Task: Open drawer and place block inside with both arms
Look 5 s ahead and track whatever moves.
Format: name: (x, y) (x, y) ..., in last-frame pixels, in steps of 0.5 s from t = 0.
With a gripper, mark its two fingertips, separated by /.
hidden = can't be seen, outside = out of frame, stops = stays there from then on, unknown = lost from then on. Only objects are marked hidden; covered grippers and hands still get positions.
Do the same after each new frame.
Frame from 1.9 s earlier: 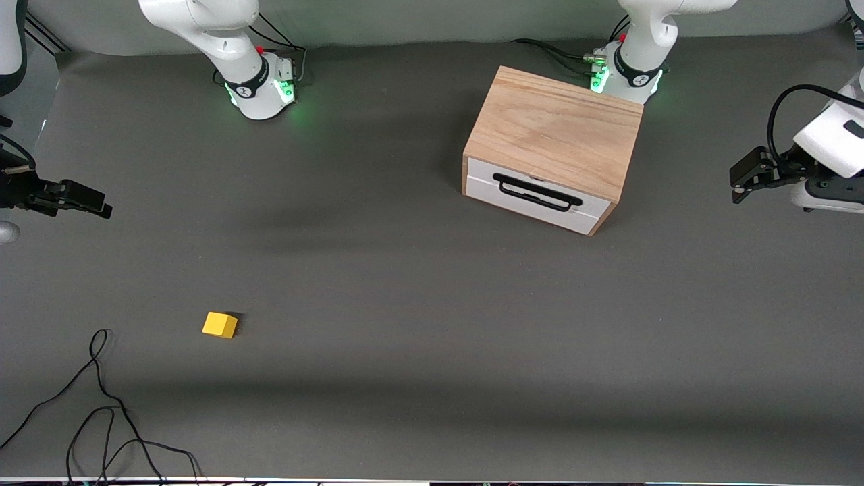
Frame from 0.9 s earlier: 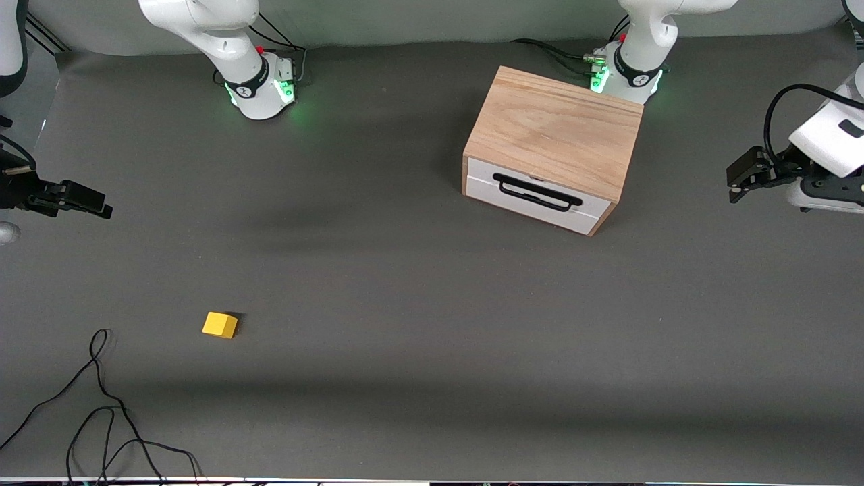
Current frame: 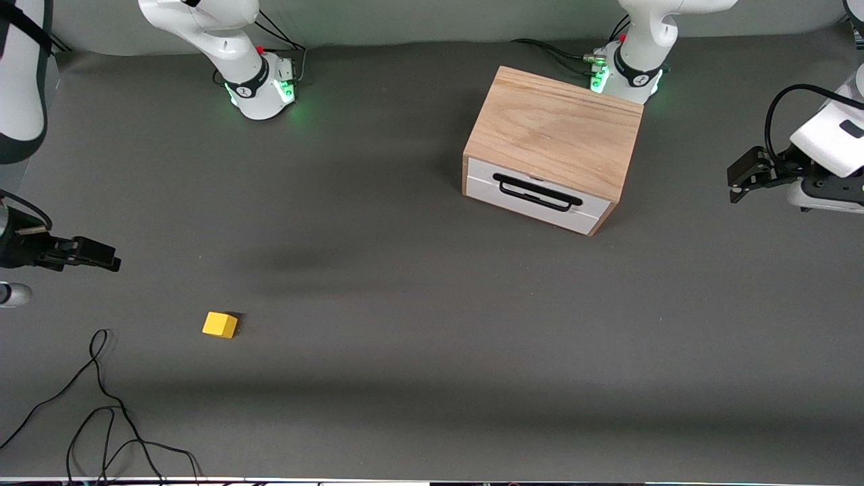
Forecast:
yellow block: (220, 325) (220, 325) (220, 325) (220, 325) (220, 325) (220, 325) (220, 325) (205, 324) (166, 299) (121, 246) (125, 225)
robot's left gripper: (735, 198)/(800, 205) (735, 198)/(801, 205) (734, 197)/(799, 204) (716, 190)/(775, 188) (674, 191)/(722, 170) (569, 221)/(597, 184) (523, 244)/(542, 206) stops
robot's right gripper: (66, 266)/(117, 266) (122, 294)/(167, 293) (152, 308)/(193, 309) (174, 320)/(211, 321) (195, 332)/(230, 333) (204, 328)/(238, 330) (209, 328)/(235, 330) (206, 334)/(226, 334) (155, 307)/(179, 307) (115, 253)/(143, 252) (117, 230)/(144, 228)

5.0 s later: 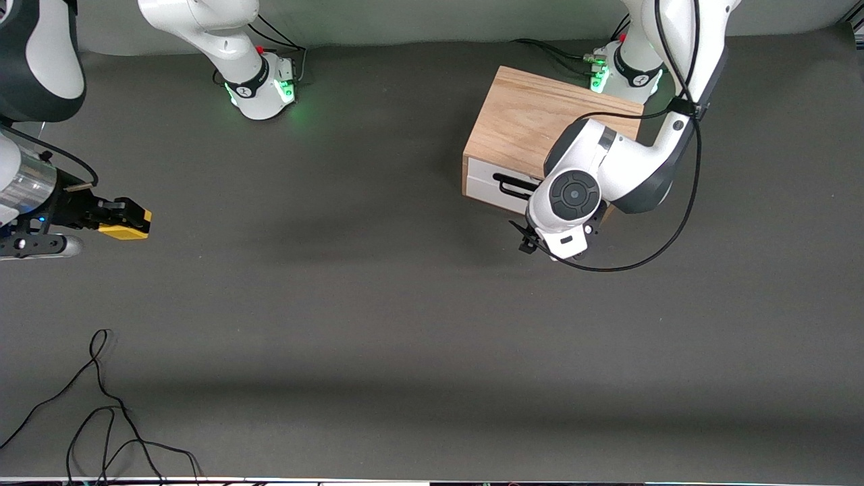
yellow block: (126, 223) (132, 227) (131, 227) (130, 227) (130, 227) (130, 227) (130, 227) (130, 227) (135, 226) (161, 222) (234, 209)
white-fronted wooden drawer with black handle: (543, 175) (543, 176) (543, 176) (542, 179) (539, 188) (537, 193) (533, 206) stops
robot's left gripper: (527, 239)/(543, 203) (530, 237)/(545, 201) (533, 239)/(548, 204) (530, 244)/(545, 210) (527, 260)/(542, 225) (526, 265)/(541, 231) (520, 285)/(536, 250) (517, 297)/(533, 261) (538, 296)/(554, 254) (618, 238)/(649, 193) (710, 210)/(774, 194)
robot's right gripper: (119, 230)/(146, 228) (127, 234)/(153, 232) (123, 233)/(149, 233) (122, 233)/(149, 234) (122, 233)/(149, 233) (122, 233)/(149, 233) (123, 233)/(149, 233) (122, 233)/(149, 233) (123, 232)/(150, 233) (144, 230)/(170, 231) (209, 217)/(235, 220)

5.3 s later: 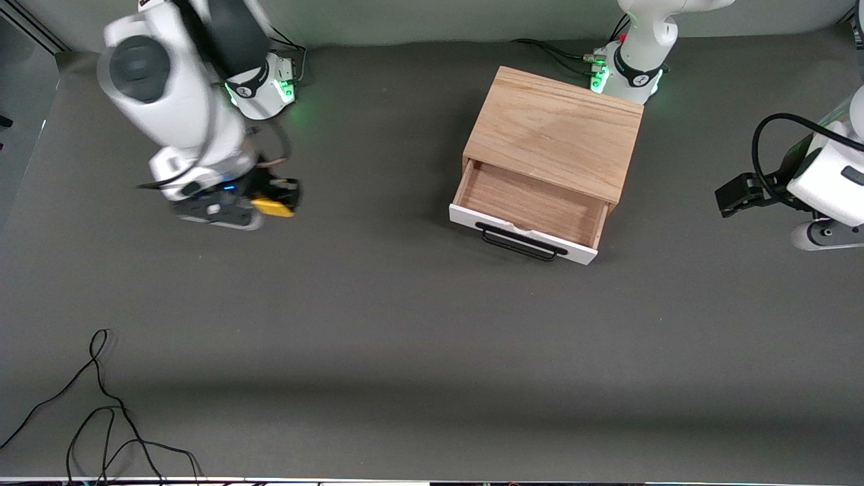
yellow block: (274, 201) (389, 199) (434, 198) (478, 197) (495, 199) stops
robot's left gripper: (726, 211)/(794, 203) (705, 192)/(770, 187) (741, 202)/(805, 201) (726, 188)/(790, 188) (725, 184)/(788, 183) (724, 185)/(788, 183) (718, 184)/(781, 183) stops
robot's right gripper: (263, 203)/(290, 208) (380, 197)/(405, 205) (453, 195)/(476, 205) (479, 196)/(501, 204) (481, 201)/(502, 209) (481, 204)/(503, 214) (473, 192)/(509, 207) (421, 174)/(463, 192) (291, 194)/(337, 207) (153, 206)/(202, 210) (78, 218)/(128, 219)

